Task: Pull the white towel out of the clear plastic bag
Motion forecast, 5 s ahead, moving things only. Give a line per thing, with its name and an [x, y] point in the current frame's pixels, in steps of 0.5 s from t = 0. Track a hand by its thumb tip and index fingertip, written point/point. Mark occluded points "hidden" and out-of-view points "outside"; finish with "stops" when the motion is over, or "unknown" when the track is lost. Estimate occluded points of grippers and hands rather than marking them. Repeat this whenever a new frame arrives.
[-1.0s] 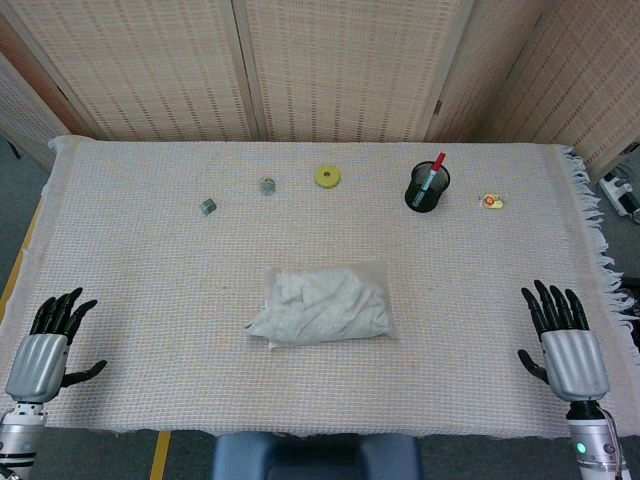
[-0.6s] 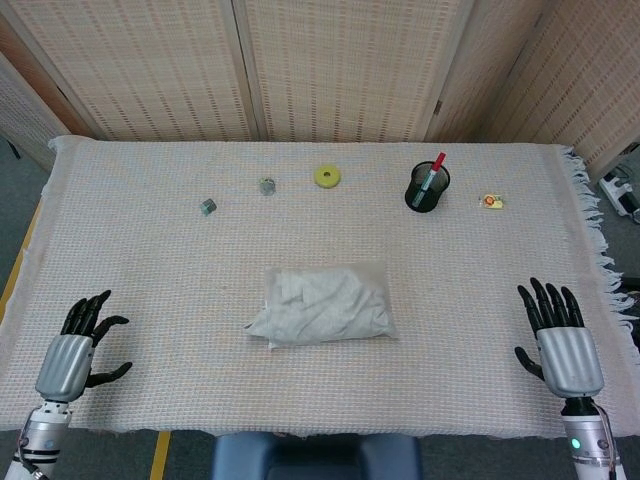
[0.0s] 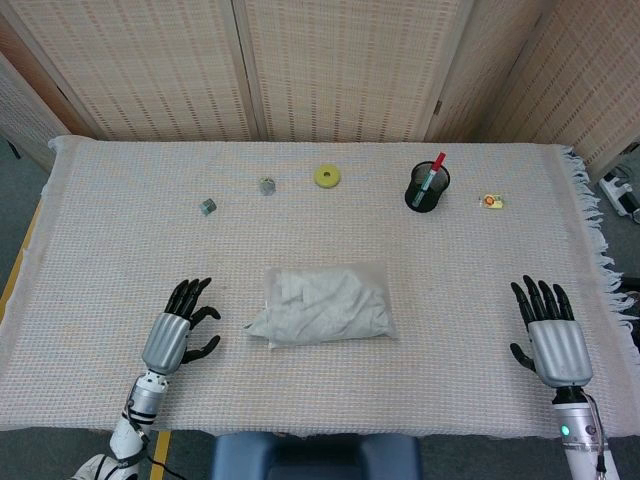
white towel: [324, 307] [324, 307] [324, 307] [325, 307] [327, 306] [326, 306] [326, 306] [324, 306] [322, 305] [318, 307] [289, 312]
clear plastic bag: [329, 304] [329, 304] [329, 304] [330, 304] [332, 304] [331, 304] [330, 304] [329, 304] [332, 303] [344, 301] [374, 300]
left robot hand: [218, 337]/[219, 318] [253, 341]/[256, 323] [258, 337]/[261, 322] [262, 336]/[263, 328] [265, 338]/[267, 330] [263, 337]/[266, 329] [262, 336]/[265, 328] [261, 334]/[263, 326] [253, 329]/[256, 321] [239, 318]/[242, 310] [203, 308]/[206, 301]
right robot hand: [512, 345]/[512, 283] [510, 346]/[509, 284] [509, 348]/[508, 286] [505, 347]/[503, 286] [472, 347]/[469, 293] [422, 339]/[421, 310] [393, 338]/[394, 320] [386, 334]/[388, 322] [392, 328]/[395, 322] [406, 324]/[408, 319] [440, 318]/[443, 314]

